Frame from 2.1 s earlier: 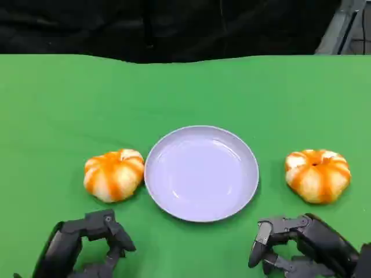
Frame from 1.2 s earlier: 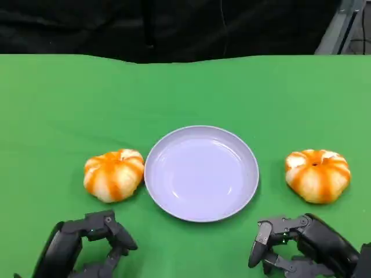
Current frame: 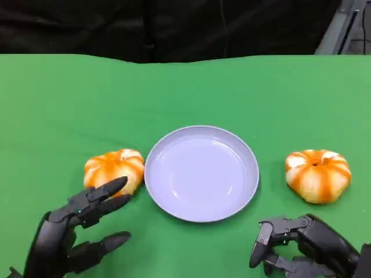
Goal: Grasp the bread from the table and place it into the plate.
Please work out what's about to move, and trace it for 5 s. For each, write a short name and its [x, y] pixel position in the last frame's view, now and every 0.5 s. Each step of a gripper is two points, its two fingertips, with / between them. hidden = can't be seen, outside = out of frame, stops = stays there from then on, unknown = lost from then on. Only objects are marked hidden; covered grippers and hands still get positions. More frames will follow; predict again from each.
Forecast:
left gripper: [130, 235]/[127, 178] [127, 216]/[123, 157] [124, 201]/[122, 144] [125, 201]/[125, 145] [128, 208]/[128, 152] [130, 211]/[130, 157] [132, 208]/[131, 155] [135, 201]/[133, 151] [130, 199]/[132, 152] [128, 199]/[135, 154] [128, 194]/[136, 156]

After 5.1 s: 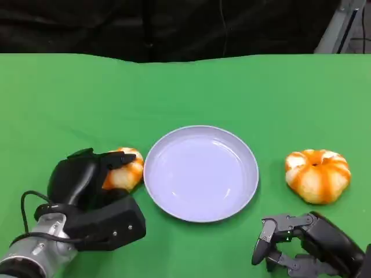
orange striped bread roll: [114, 173] [111, 168] [111, 156] [121, 143] [142, 142] [168, 151] [182, 158] [189, 163] [197, 167] [198, 172] [198, 172]
left gripper: [128, 192]/[136, 156] [126, 188]/[132, 153] [126, 178]/[131, 144] [135, 169]/[143, 135] [156, 170]/[164, 137] [178, 179]/[189, 146] [190, 185]/[203, 154] [196, 186]/[211, 158] [201, 188]/[219, 162] [201, 191]/[220, 167] [201, 192]/[221, 159]
right gripper: [267, 250]/[254, 264] [267, 250]/[254, 264] [267, 250]/[254, 264] [267, 250]/[254, 264] [267, 251]/[254, 265] [266, 252]/[253, 266] [264, 253]/[251, 267] [262, 254]/[248, 268] [260, 255]/[246, 269] stops

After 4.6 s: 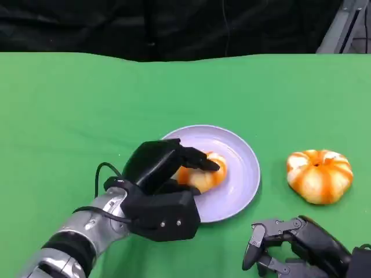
left gripper: [200, 192]/[220, 168] [201, 192]/[221, 156] [211, 178]/[217, 133] [206, 170]/[209, 118] [194, 158]/[193, 100] [177, 146]/[171, 87] [158, 150]/[141, 90] [139, 164]/[119, 104] [130, 183]/[111, 125] [128, 204]/[113, 149] [132, 219]/[125, 175]

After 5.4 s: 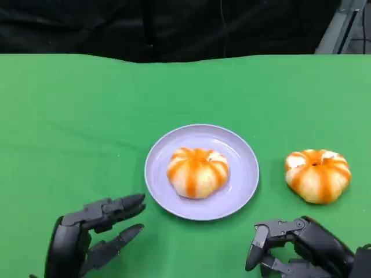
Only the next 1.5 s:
left gripper: [143, 226]/[144, 196] [124, 230]/[149, 220] [119, 232]/[144, 237] [119, 233]/[140, 241]

